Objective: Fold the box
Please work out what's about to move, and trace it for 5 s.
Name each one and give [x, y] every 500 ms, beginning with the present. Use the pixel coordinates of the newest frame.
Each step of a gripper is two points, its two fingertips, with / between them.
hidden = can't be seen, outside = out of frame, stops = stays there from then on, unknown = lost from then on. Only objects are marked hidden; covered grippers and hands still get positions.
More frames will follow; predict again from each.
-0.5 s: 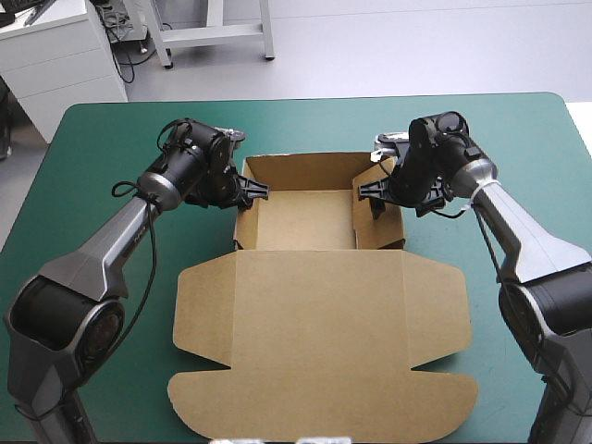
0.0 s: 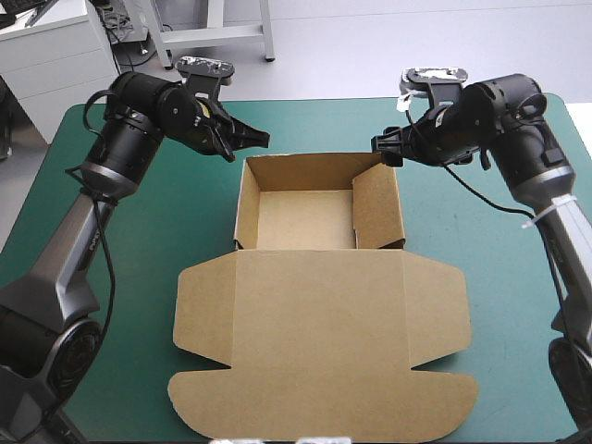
brown cardboard box: [321, 310] [321, 310] [321, 310] [321, 310] [321, 310] [318, 311] [396, 259] [497, 253] [513, 272] [518, 268] [518, 268]
left gripper: [268, 141]/[231, 161] [213, 203]/[191, 238] [158, 266]/[151, 315] [122, 319]/[124, 377] [123, 333]/[126, 391] [122, 333]/[125, 390] [116, 330]/[123, 387] [115, 329]/[122, 387] [115, 329]/[122, 387] [113, 320]/[122, 380] [120, 326]/[128, 391]
right gripper: [392, 166]/[486, 169] [381, 180]/[455, 181] [369, 193]/[424, 193] [361, 203]/[404, 202] [363, 207]/[403, 205] [377, 207]/[395, 205] [482, 169]/[493, 169] outside outside outside outside

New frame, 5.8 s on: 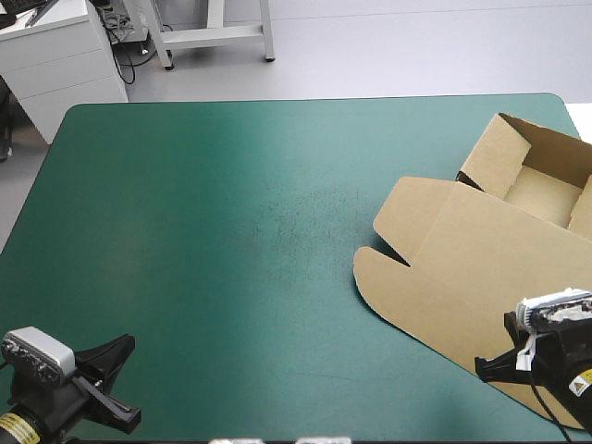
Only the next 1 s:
left gripper: [132, 338]/[140, 413] [138, 352]/[144, 427] [139, 351]/[146, 426]
right gripper: [476, 362]/[506, 314] [478, 404]/[512, 341] [477, 408]/[512, 345]

